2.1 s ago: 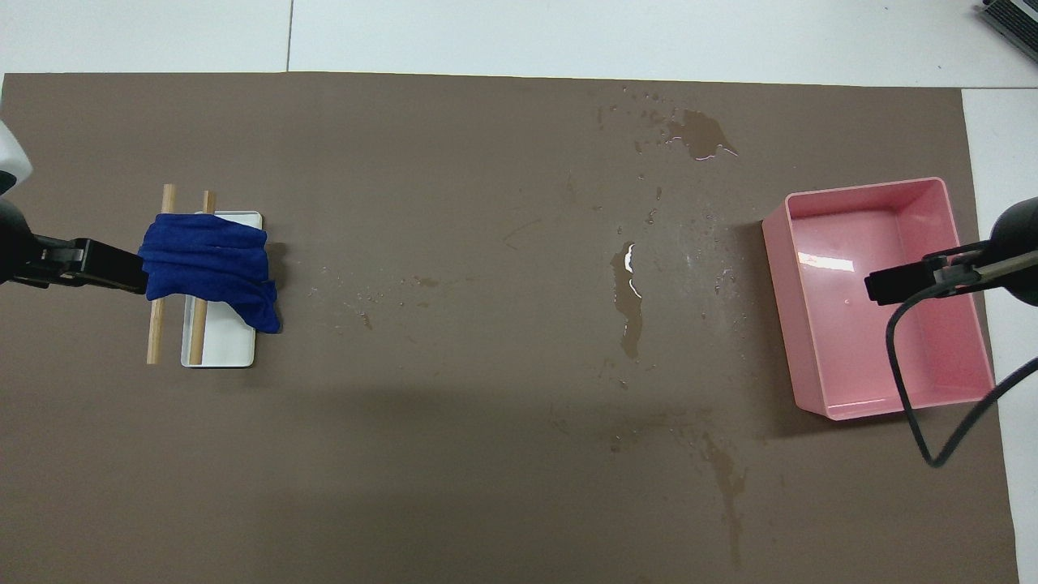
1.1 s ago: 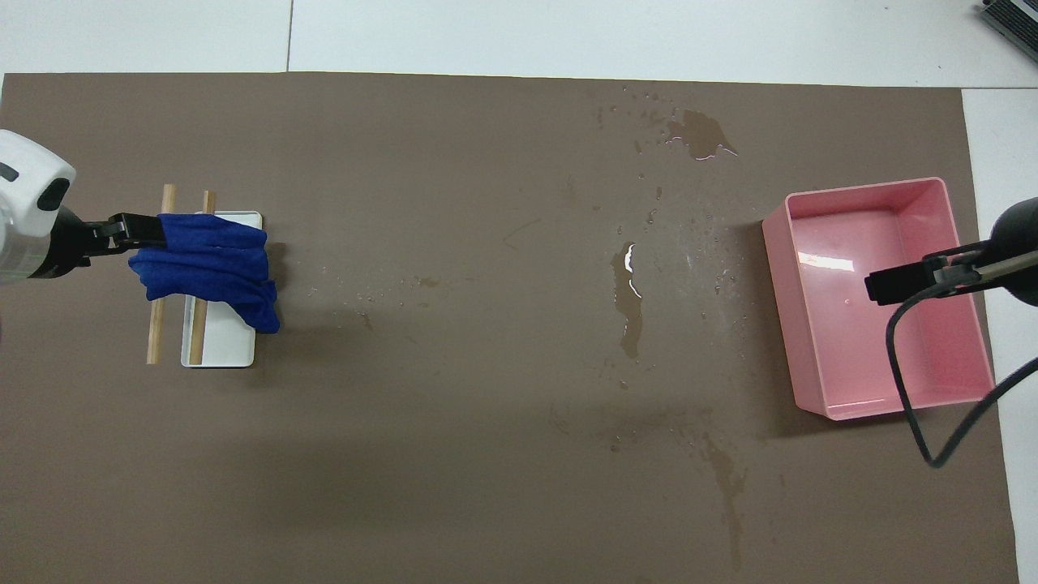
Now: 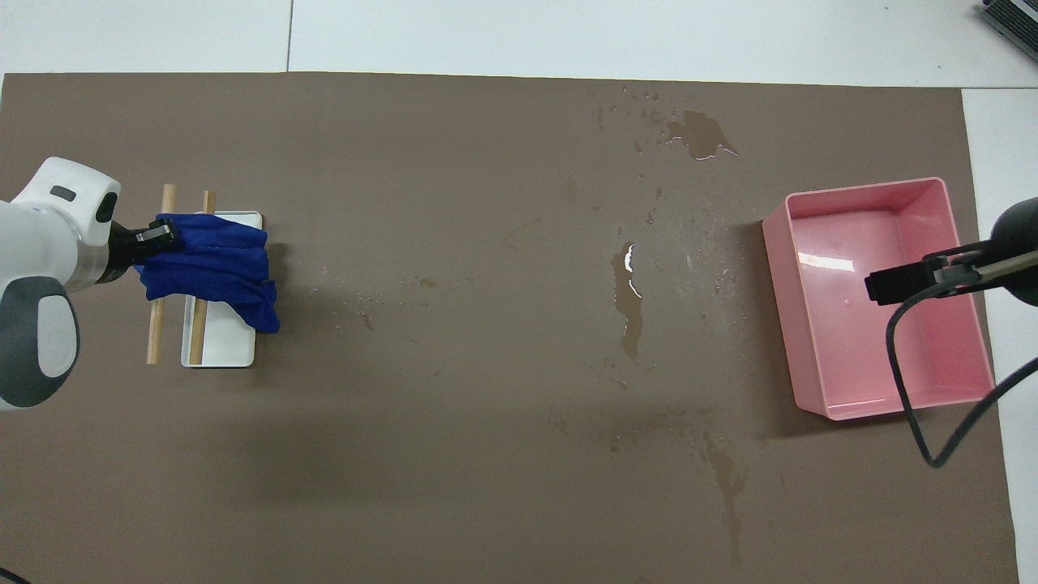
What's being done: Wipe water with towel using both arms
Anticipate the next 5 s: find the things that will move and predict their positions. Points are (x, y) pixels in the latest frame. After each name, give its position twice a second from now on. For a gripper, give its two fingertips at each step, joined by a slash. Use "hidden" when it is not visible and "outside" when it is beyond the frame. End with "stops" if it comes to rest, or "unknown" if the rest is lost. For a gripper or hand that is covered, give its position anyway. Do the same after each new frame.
blue towel: (211, 266) (211, 263) (198, 244) (256, 224) (365, 234) (454, 250) (512, 251) (541, 268) (545, 280) (549, 283) (576, 307)
robot's left gripper: (171, 242)/(147, 251) (158, 241)/(150, 244) (148, 217)/(142, 222) (192, 189)/(191, 199) (363, 223)/(362, 234) (455, 233)/(456, 244) (473, 229)/(475, 240) (510, 245)/(512, 256) (532, 260)/(534, 271) (535, 264)/(536, 275) (523, 238)/(530, 295)
robot's right gripper: (967, 268)/(875, 288) (967, 268)/(875, 288) (967, 268)/(875, 288) (967, 268)/(875, 288) (985, 283)/(892, 301) (871, 299)/(792, 281) (658, 303)/(633, 220) (554, 304)/(548, 220) (525, 297)/(518, 240) (524, 280)/(520, 262) (557, 314)/(548, 302)

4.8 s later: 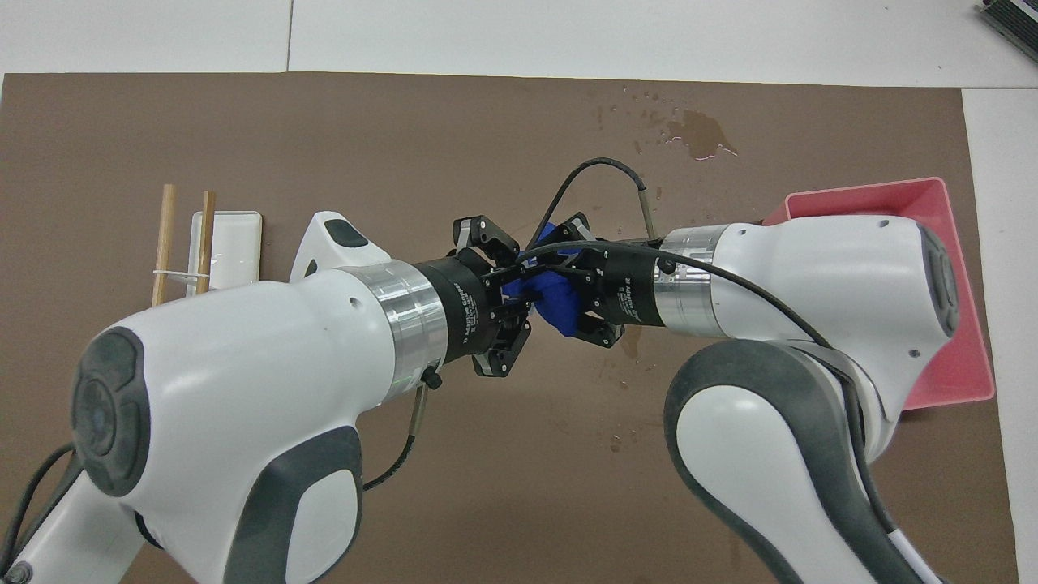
blue towel: (551, 290) (605, 326) (620, 351) (620, 323) (625, 242) (664, 204) (680, 196) (648, 237) (612, 279) (585, 316) (611, 345)
robot's left gripper: (536, 264)/(539, 286) (469, 200)/(469, 289) (300, 179)/(260, 246) (226, 224)/(143, 243) (202, 250)/(113, 253) (182, 263)/(91, 259) (182, 264)/(91, 260) (181, 264)/(90, 260) (167, 263)/(76, 260) stops
robot's right gripper: (533, 291)/(526, 276) (595, 340)/(582, 335) (623, 368)/(612, 367) (617, 311)/(607, 310) (622, 250)/(615, 249) (669, 208)/(662, 210) (694, 205)/(687, 208) (669, 249)/(662, 251) (592, 304)/(586, 302) (569, 346)/(564, 344) (602, 372)/(596, 370)

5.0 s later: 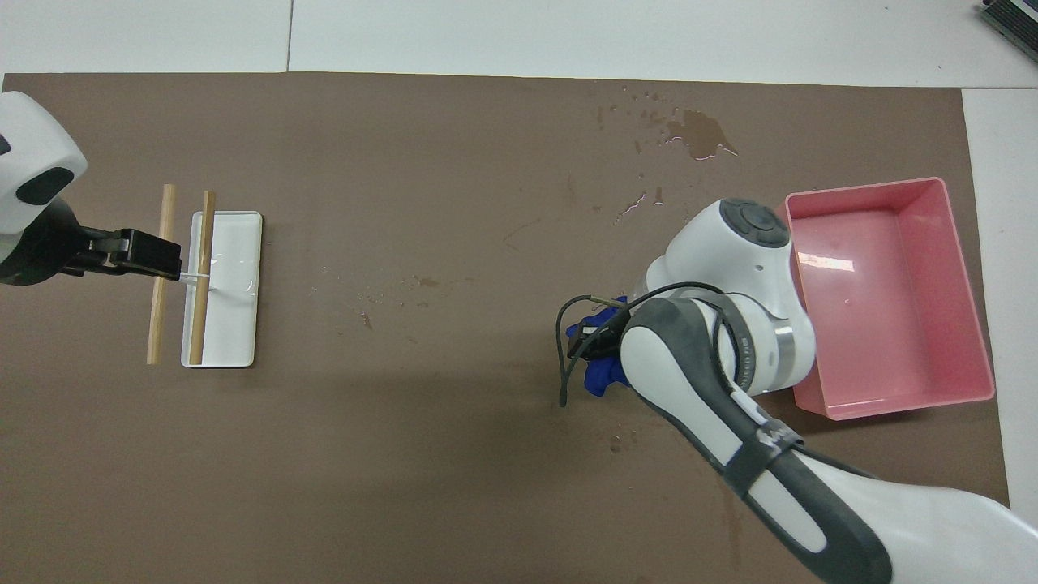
blue towel: (607, 346) (764, 306) (878, 259) (853, 273) (837, 284) stops
robot's right gripper: (598, 372)/(592, 370) (763, 344)/(756, 344) (899, 266)/(892, 269) (932, 247)/(893, 266) outside/(975, 254) (999, 241)/(901, 271) (988, 255)/(889, 282) (981, 256)/(882, 283) (962, 263)/(868, 290) (969, 258)/(876, 282) (968, 265)/(878, 291)

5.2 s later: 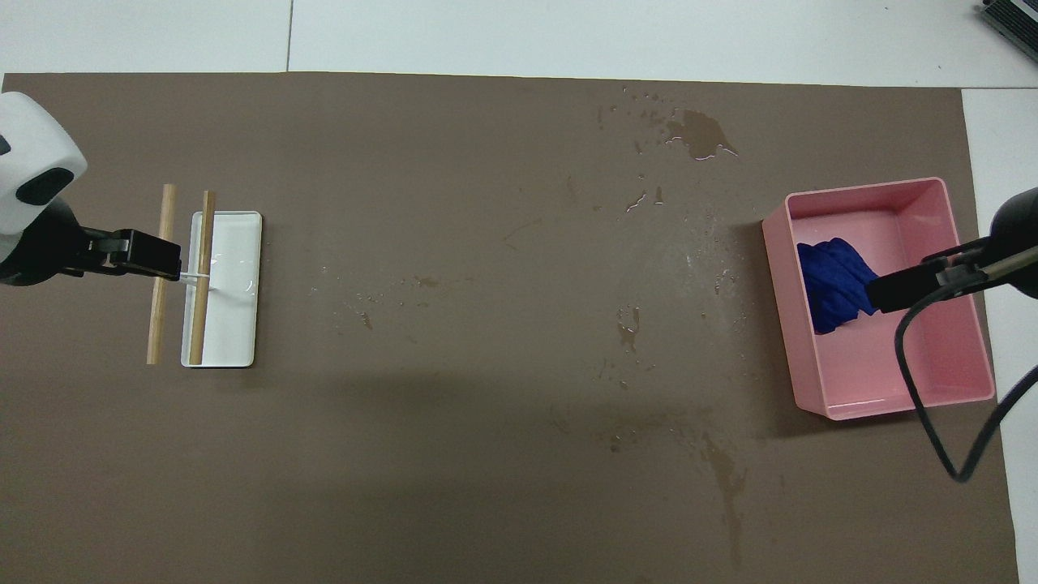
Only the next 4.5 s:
robot's right gripper: (966, 266)/(874, 295) (962, 265)/(871, 295) (971, 266)/(879, 295) (977, 268)/(883, 295) (961, 274)/(869, 294) (960, 275)/(868, 295) (964, 276)/(871, 295) (975, 293)/(882, 311) (982, 296)/(888, 313) (983, 296)/(890, 313)

